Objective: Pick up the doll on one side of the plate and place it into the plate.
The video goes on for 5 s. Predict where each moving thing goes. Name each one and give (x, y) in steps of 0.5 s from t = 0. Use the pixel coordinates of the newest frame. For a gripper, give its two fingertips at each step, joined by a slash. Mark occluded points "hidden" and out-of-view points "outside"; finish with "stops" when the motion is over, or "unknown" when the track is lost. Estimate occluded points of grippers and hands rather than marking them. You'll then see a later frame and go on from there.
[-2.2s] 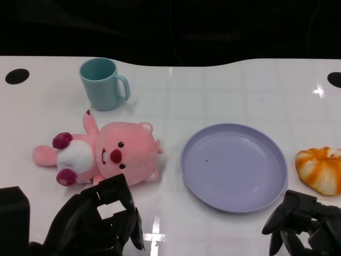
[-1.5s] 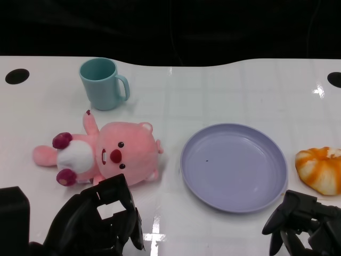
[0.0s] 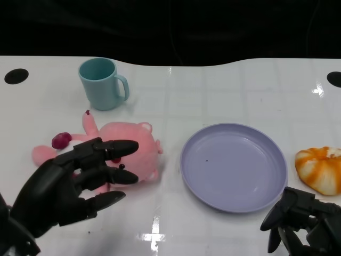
left gripper: (125, 195)/(138, 145) (115, 186)/(126, 121) (98, 175)/(111, 107) (88, 172)/(104, 110) (88, 172)/(103, 117) (88, 173)/(101, 124) (88, 171)/(100, 129) (87, 170)/(100, 130) (88, 175)/(103, 131) (89, 177)/(101, 135) (93, 174)/(102, 135)
right gripper: (269, 252)/(261, 230) (269, 252)/(261, 229) (270, 252)/(261, 230) (270, 253)/(261, 230) (271, 254)/(261, 232) (271, 255)/(262, 233) (272, 255)/(262, 235) (273, 255)/(263, 236) (273, 255)/(264, 236) stops

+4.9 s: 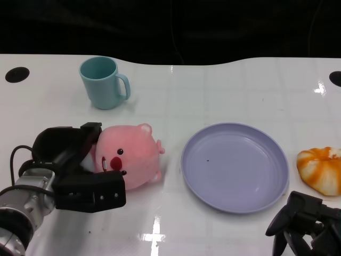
pink plush doll: (106, 156) (130, 144) (154, 132) (178, 119) (216, 131) (233, 143) (238, 157) (232, 159) stops
left gripper: (88, 176)/(97, 138) (112, 165)/(122, 124) (135, 154)/(147, 110) (159, 143)/(172, 96) (197, 153)/(210, 108) (213, 163)/(225, 120) (216, 173)/(240, 122) (218, 166)/(244, 101) (210, 169)/(236, 100) (197, 179)/(220, 111) (184, 189)/(204, 122)
right gripper: (274, 255)/(266, 235) (274, 255)/(266, 235) (273, 255)/(265, 235) (273, 255)/(264, 236) (268, 255)/(258, 239) (264, 255)/(254, 242) (264, 255)/(254, 242) (265, 255)/(255, 239) (266, 255)/(257, 237) (269, 255)/(259, 235) (272, 255)/(262, 233)

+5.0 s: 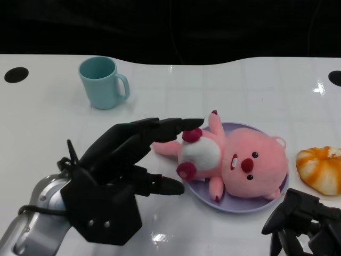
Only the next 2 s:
left gripper: (184, 189)/(204, 122) (164, 192)/(176, 158) (156, 207)/(160, 181) (154, 230)/(153, 194) (153, 249)/(147, 205)

